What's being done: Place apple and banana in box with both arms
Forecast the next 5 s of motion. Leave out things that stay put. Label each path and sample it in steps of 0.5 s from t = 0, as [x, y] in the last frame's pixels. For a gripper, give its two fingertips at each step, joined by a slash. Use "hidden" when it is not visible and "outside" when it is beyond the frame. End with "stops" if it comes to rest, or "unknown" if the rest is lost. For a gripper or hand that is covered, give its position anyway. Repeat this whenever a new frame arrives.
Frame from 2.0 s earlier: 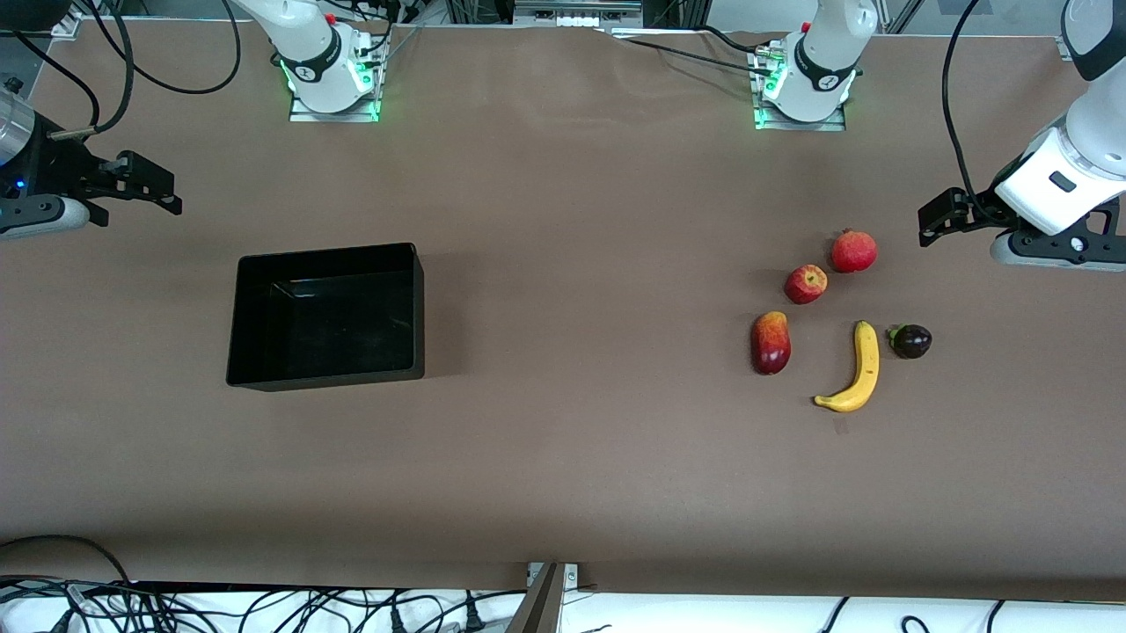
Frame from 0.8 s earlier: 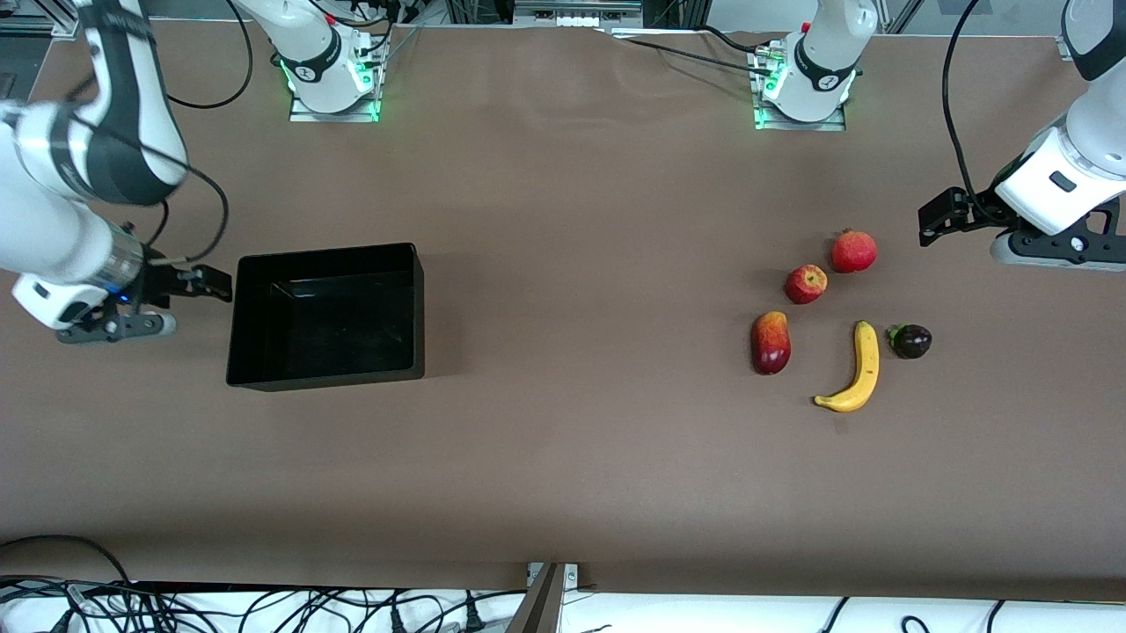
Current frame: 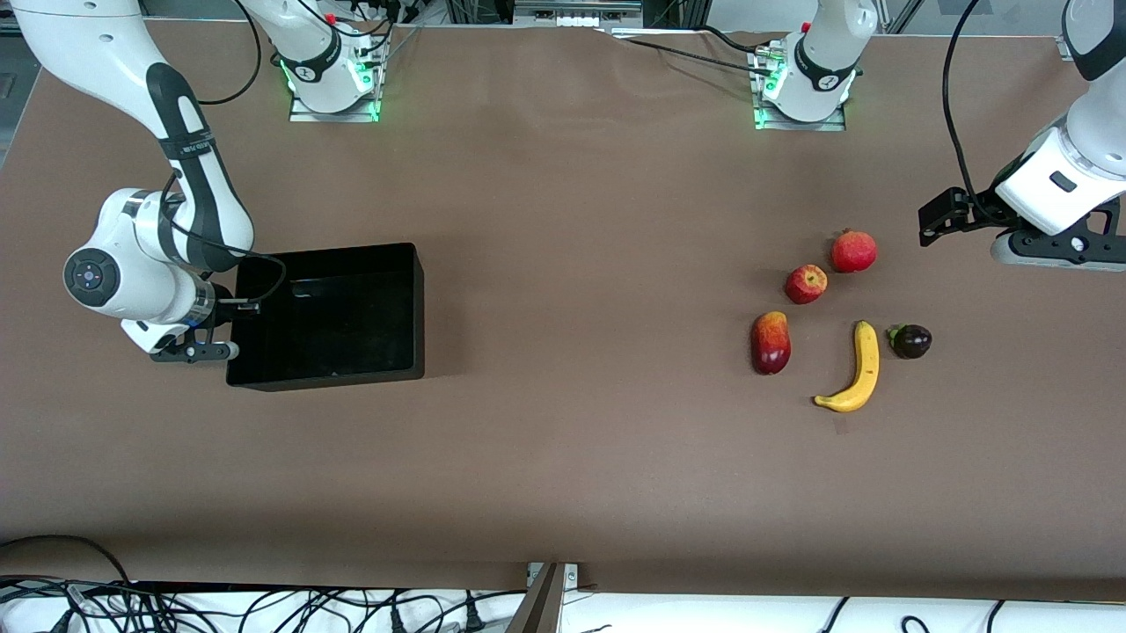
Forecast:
black box: [327, 316] [327, 316] [372, 338] [529, 334] [639, 334] [655, 331] stops
robot's left gripper: [924, 240]/[994, 245] [924, 240]/[994, 245] [924, 240]/[994, 245] [924, 240]/[994, 245] [924, 240]/[994, 245] [923, 240]/[994, 245] [923, 240]/[993, 245] [919, 233]/[987, 237] [859, 250]/[918, 257] [802, 280]/[851, 283] [780, 277]/[827, 280]
robot's right gripper: [228, 317]/[269, 316] [250, 311]/[255, 311] [282, 337]/[283, 336] [427, 329]/[429, 329] [552, 313]/[554, 313] [568, 310]/[570, 310] [564, 312]/[583, 313] [515, 318]/[566, 320] [364, 305]/[426, 309] [206, 248]/[270, 245] [155, 202]/[221, 200]

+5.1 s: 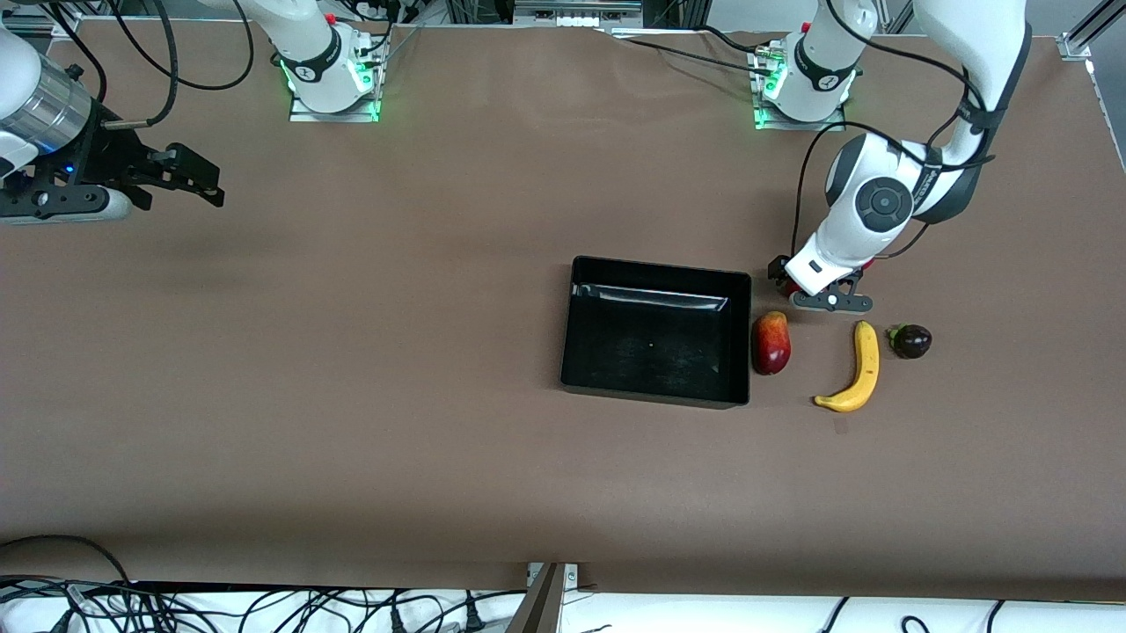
small red apple: [806, 283] [806, 283] [808, 283] hidden hidden hidden [690, 308] stops
robot's left gripper: [779, 281]/[825, 284] [787, 287]/[821, 289] [811, 290]/[850, 292] [725, 287]/[766, 282] [689, 309]/[726, 303] [679, 315]/[714, 310] [674, 316]/[720, 307] [778, 336]/[833, 331] [842, 362]/[892, 377] [846, 366]/[879, 379] [860, 374]/[876, 380]
robot's right gripper: [152, 204]/[218, 200] [137, 207]/[205, 204] [137, 210]/[205, 206] [133, 218]/[201, 215] [128, 221]/[197, 218] [126, 232]/[195, 230] stops

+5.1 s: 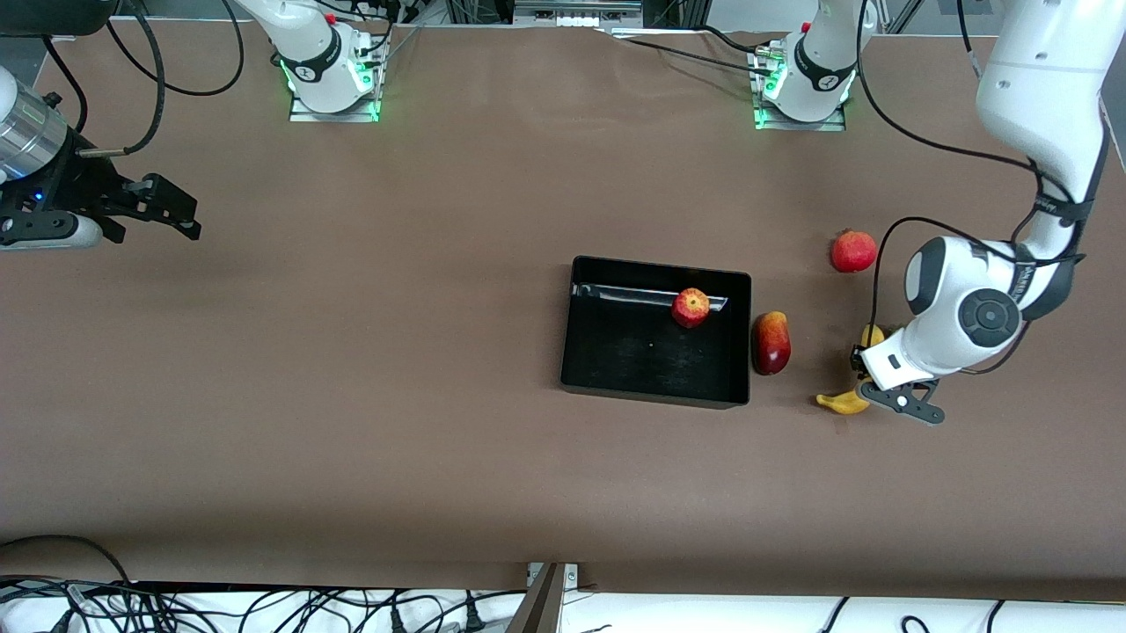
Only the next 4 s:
yellow banana: [860, 375] [799, 347] [738, 342] [677, 337] [637, 334] stops
robot's left gripper: [862, 373]/[878, 380] [808, 347]/[828, 349] [651, 320]/[669, 318] [639, 327]/[656, 324] [650, 338]/[695, 328] [782, 322]/[843, 318] [910, 284]/[977, 290] [917, 274]/[986, 282] [923, 262]/[993, 266]

